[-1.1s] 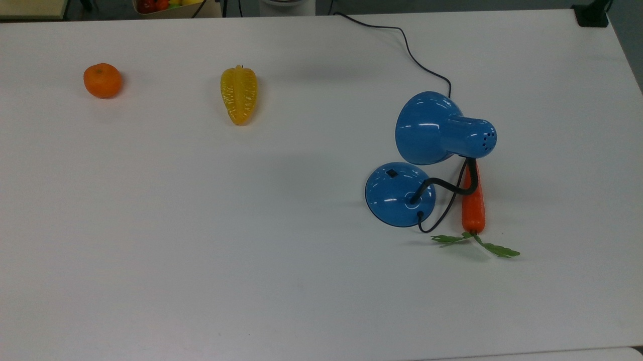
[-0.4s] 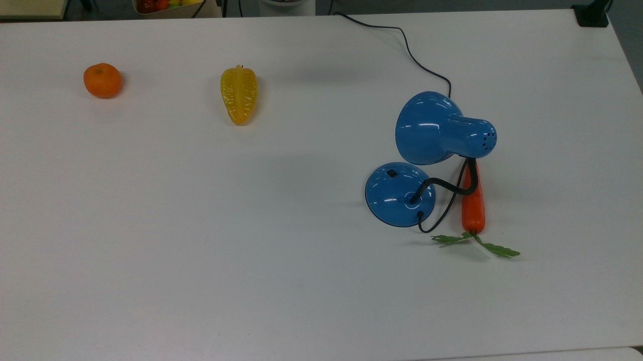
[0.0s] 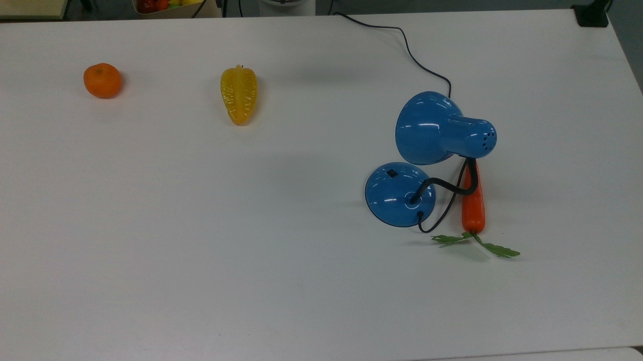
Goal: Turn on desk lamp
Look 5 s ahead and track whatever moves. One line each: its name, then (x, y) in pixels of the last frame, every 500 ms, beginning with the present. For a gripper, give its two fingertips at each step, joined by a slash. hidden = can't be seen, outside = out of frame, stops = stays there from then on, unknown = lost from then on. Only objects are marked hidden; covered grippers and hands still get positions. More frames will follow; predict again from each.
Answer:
gripper: (225, 3)/(281, 1) (239, 17)/(270, 15) (265, 22)/(269, 22) (287, 54)/(287, 54) (315, 94)/(316, 94) (343, 131)/(344, 131) (370, 146)/(371, 146) (387, 162)/(387, 161) (395, 173)/(395, 173) (395, 175)/(395, 175) (397, 178)/(397, 178)

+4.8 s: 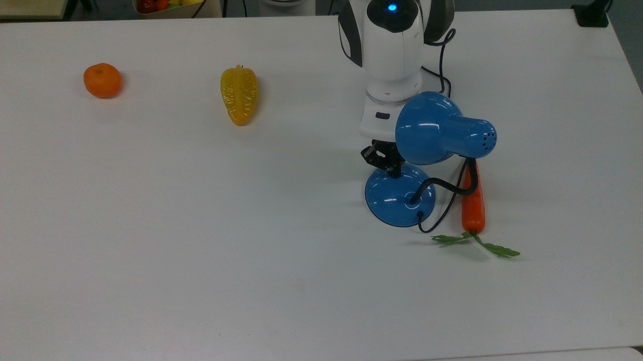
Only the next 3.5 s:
gripper: (396, 177)/(397, 177) (397, 178)/(397, 178) (397, 175)/(397, 174) (372, 139)/(375, 138) (322, 85)/(358, 75) (265, 8)/(317, 0) outside (211, 7)/(268, 4)

